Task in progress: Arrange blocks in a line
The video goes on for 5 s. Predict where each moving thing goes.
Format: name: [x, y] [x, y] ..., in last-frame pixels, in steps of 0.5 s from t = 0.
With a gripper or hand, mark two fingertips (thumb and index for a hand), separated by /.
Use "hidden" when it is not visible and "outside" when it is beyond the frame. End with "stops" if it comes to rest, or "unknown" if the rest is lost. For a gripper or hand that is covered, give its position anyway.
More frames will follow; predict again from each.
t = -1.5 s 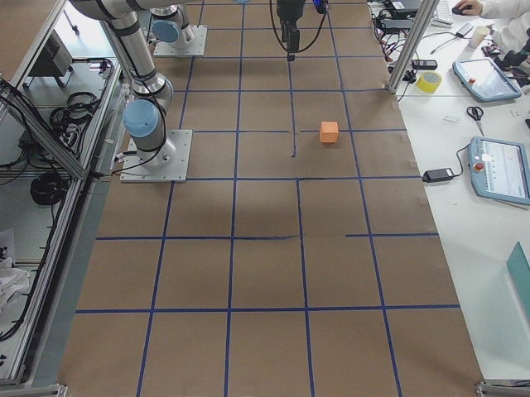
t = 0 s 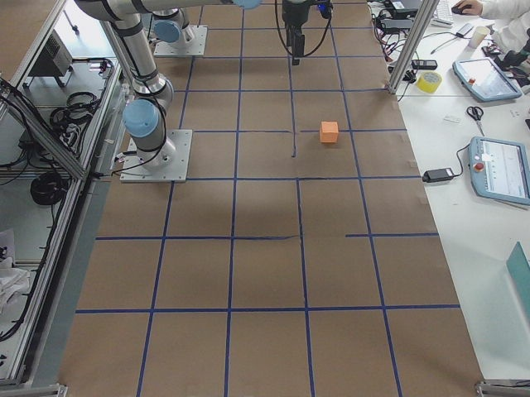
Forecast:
orange block: [329, 132] [329, 132] [329, 132] [329, 132] [329, 132] [331, 128] [329, 118] [321, 100] [313, 81] stops
person's hand: [458, 12]/[452, 9] [458, 12]/[452, 9] [458, 12]/[452, 9] [458, 12]/[452, 9] [458, 12]/[452, 9] [458, 12]/[452, 9] [463, 15]/[457, 11] [475, 21]/[469, 16] [487, 26]/[481, 22] stops
robot's right gripper: [291, 47]/[297, 64] [317, 69]/[323, 85] [339, 104]/[343, 120] [337, 116]/[339, 132] [331, 120]/[334, 136] [330, 127]/[332, 137] [331, 99]/[332, 107] [318, 78]/[319, 86] [313, 76]/[314, 84] [312, 79]/[313, 86] [315, 69]/[317, 82]

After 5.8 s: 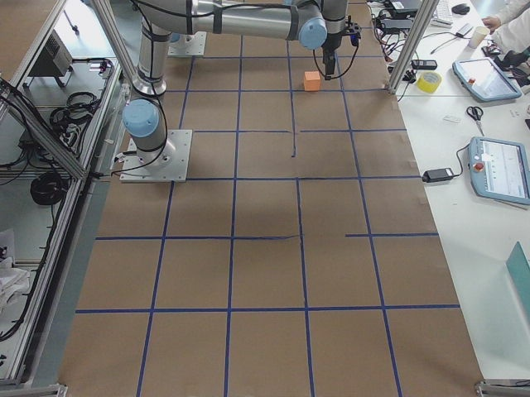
orange block: [311, 81] [311, 81] [311, 81] [311, 81] [311, 81] [313, 78] [316, 69] [326, 40] hidden hidden hidden
robot's left gripper: outside/[298, 8] [312, 30]/[315, 39] [317, 57]/[318, 67] [315, 70]/[316, 81] [313, 76]/[314, 87] [312, 80]/[313, 88] [318, 66]/[320, 73] [327, 32]/[330, 38] [326, 9]/[329, 15] outside outside
robot's right gripper: [322, 63]/[324, 79] [293, 48]/[294, 65] [281, 53]/[282, 70] [280, 53]/[281, 69] [280, 52]/[281, 69] [281, 48]/[282, 64] [284, 45]/[285, 62] [292, 45]/[294, 61] stops

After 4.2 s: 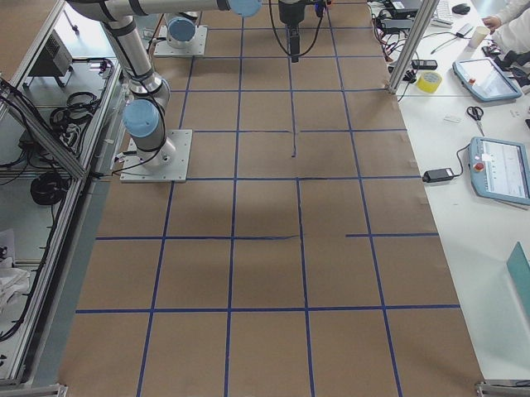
robot's left gripper: [325, 1]/[327, 7] outside outside outside/[309, 2] [308, 2]/[309, 6] [308, 4]/[309, 9] [310, 3]/[310, 8] [310, 4]/[310, 9] outside/[310, 6] outside outside

